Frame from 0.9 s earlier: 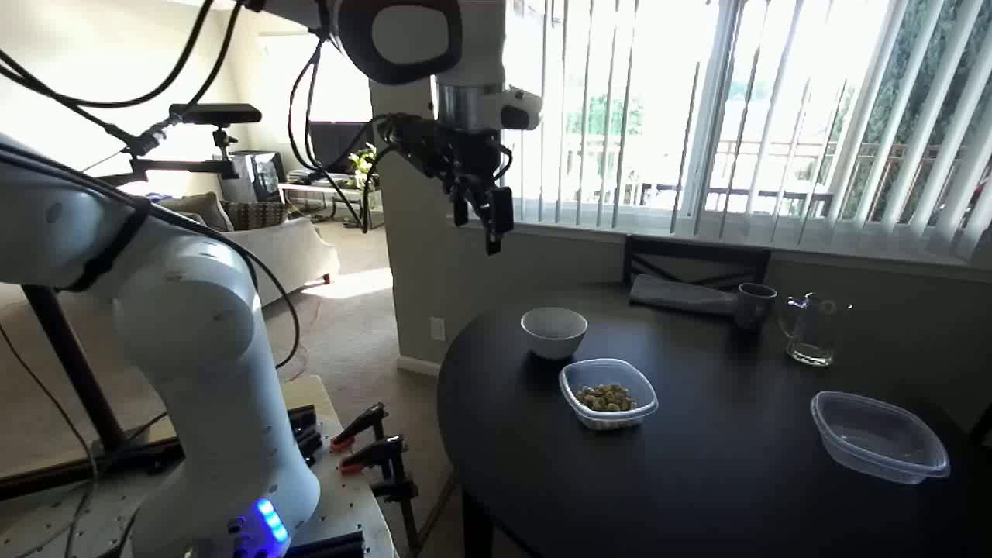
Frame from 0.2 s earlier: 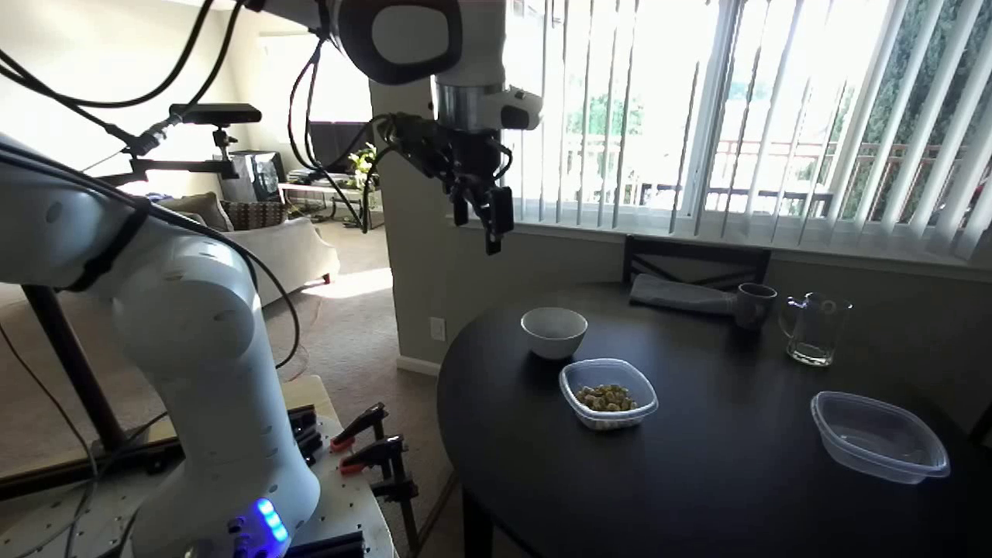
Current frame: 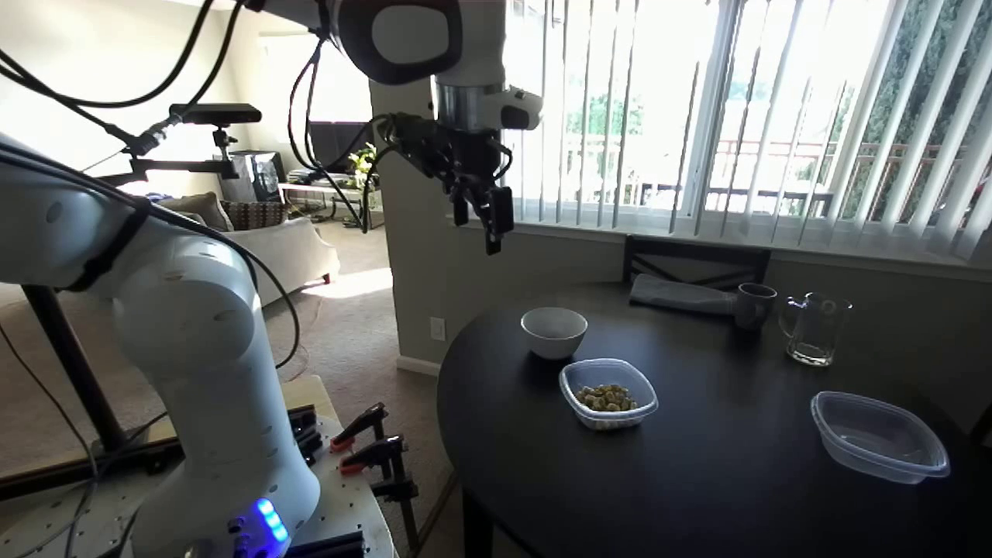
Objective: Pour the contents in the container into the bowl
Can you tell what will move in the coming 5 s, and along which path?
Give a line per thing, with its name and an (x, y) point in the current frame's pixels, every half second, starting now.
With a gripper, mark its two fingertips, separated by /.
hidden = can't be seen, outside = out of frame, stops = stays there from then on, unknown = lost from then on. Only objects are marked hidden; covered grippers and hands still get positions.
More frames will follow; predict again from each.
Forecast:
gripper: (492, 253)/(463, 227) (526, 243)/(495, 221) (586, 282)/(564, 254) (598, 333)/(585, 305) (622, 362)/(611, 332) (628, 372)/(617, 346) (594, 368)/(583, 346) (591, 363)/(580, 341) (602, 376)/(591, 353) (606, 380)/(598, 362) (610, 382)/(607, 376)

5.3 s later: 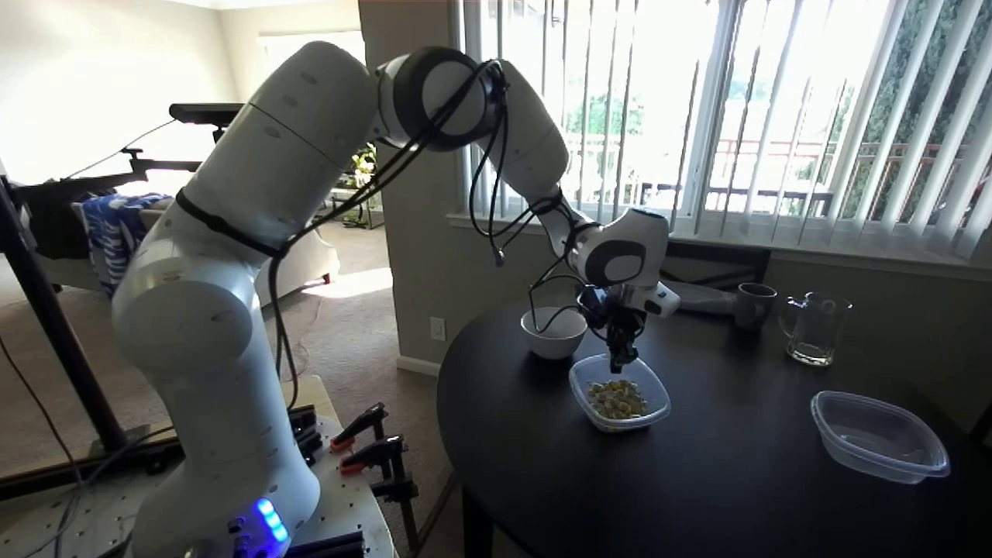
clear square plastic container: (618, 392) (612, 359) (586, 308) (566, 281) (556, 264) (562, 263) (561, 260) (550, 258) stops
yellow-brown food pieces: (617, 400) (612, 369) (586, 321) (566, 294) (556, 277) (561, 274) (560, 273) (550, 275) (551, 295) (553, 327) (553, 338)
gripper: (615, 373)/(614, 371) (612, 336)/(612, 334) (593, 286)/(593, 285) (571, 253)/(571, 252) (568, 237)/(568, 235) (573, 233)/(573, 231) (564, 230)/(564, 228) (550, 226)/(550, 224) (549, 227)/(548, 225) (551, 224)/(551, 222) (551, 219)/(551, 217)

